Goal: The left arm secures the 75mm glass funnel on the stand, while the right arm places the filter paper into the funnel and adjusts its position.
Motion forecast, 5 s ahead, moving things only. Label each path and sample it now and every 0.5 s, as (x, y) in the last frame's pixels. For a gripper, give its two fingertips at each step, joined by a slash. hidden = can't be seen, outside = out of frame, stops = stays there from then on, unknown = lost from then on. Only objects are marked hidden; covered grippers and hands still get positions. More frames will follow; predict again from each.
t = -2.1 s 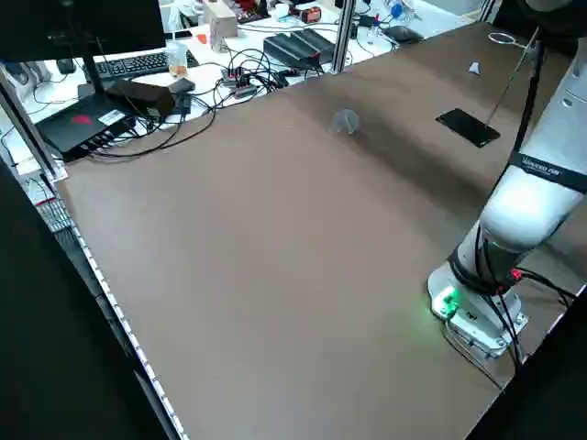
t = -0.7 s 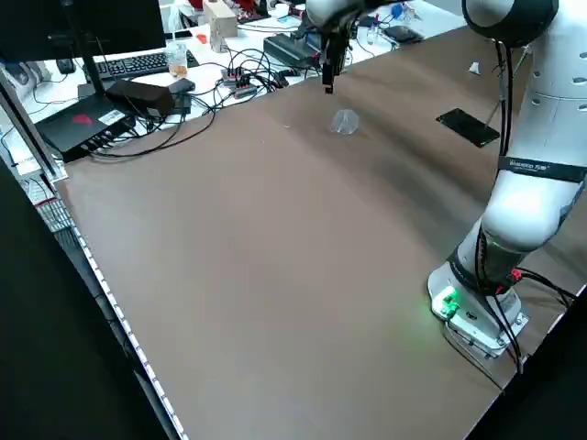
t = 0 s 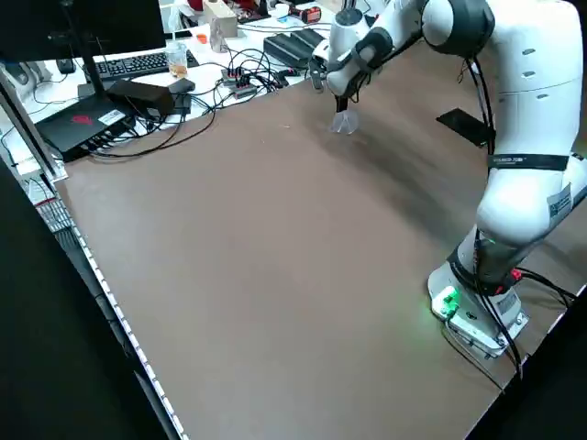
clear glass funnel: (345, 122) (345, 122) (342, 115) (340, 108) (338, 102) (341, 100) (344, 99) (347, 97) (350, 93) (354, 89) (361, 84)
black robot gripper: (340, 114)/(346, 98) (345, 116)/(348, 110) (344, 109)/(346, 104) (343, 101)/(344, 96) (342, 94)/(344, 90) (345, 91)/(347, 87) (349, 87)/(351, 85) (352, 84)/(355, 82) (356, 80)/(359, 79) (360, 77)/(363, 76) (368, 72)/(371, 72)

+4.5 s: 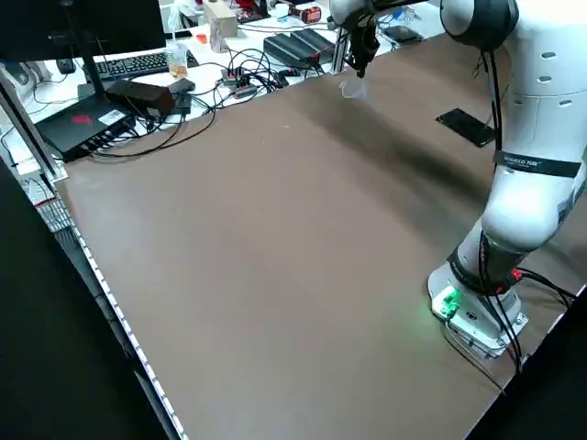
clear glass funnel: (353, 89) (361, 84) (369, 79) (390, 62) (413, 42) (437, 22) (470, 19) hidden hidden hidden hidden
black robot gripper: (360, 77)/(362, 76) (368, 73)/(370, 72) (376, 68)/(379, 68) (398, 51)/(401, 50) (421, 31)/(425, 31) (445, 11)/(449, 11) outside outside outside outside outside

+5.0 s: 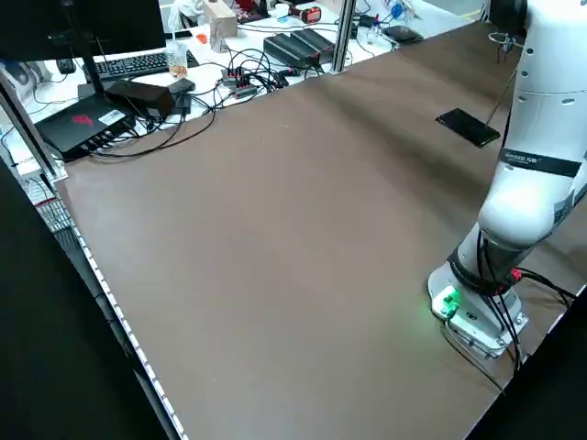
black robot gripper: outside outside outside outside (473, 30)/(503, 32) (450, 31)/(481, 34) (413, 36)/(446, 40) (375, 44)/(406, 46) (344, 47)/(373, 50) (321, 47)/(347, 49) (325, 36)/(351, 35)

